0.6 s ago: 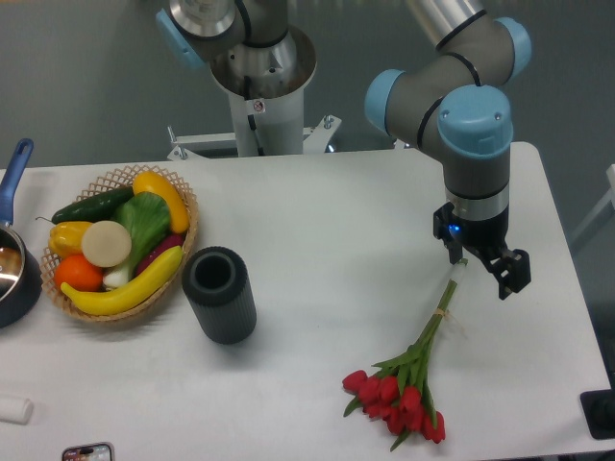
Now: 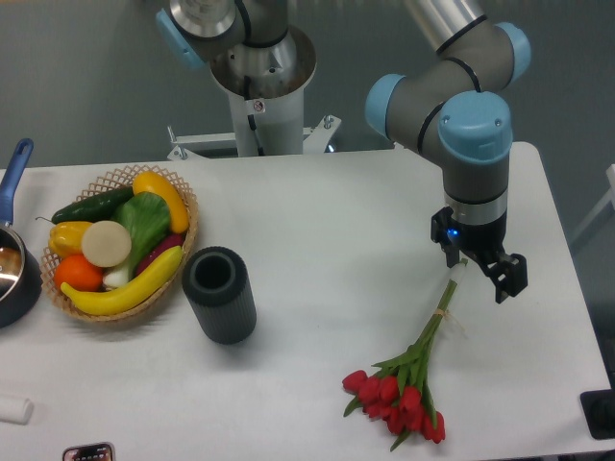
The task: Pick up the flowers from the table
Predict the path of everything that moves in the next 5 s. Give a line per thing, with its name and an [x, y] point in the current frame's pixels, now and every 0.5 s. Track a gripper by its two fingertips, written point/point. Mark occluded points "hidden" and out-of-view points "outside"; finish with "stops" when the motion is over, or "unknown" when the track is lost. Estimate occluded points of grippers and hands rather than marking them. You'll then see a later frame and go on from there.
bunch of red tulips: [406, 375] [406, 375] [406, 375] [406, 375] [406, 375] [406, 375] [406, 375] [405, 374] [400, 373] [404, 367] [394, 344]
gripper: [502, 296]/[457, 264] [490, 302]/[443, 272] [478, 324]/[428, 299] [459, 340]/[408, 318] [453, 348]/[405, 324] [452, 349]/[406, 323] [445, 347]/[406, 326] [434, 344]/[414, 334] [433, 343]/[420, 336] [439, 338]/[427, 332] [422, 333]/[409, 326]

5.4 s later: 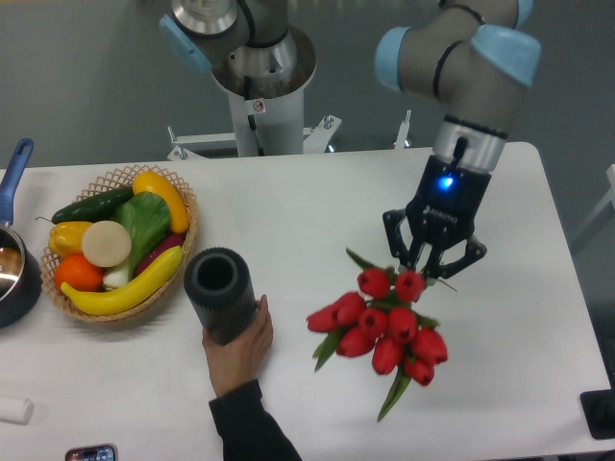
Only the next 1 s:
bunch of red tulips: [385, 323] [415, 290] [444, 258]
dark grey ribbed vase: [221, 296] [225, 310] [229, 324]
gripper: [418, 295]/[403, 288] [438, 273]/[422, 266] [453, 265]/[436, 258]

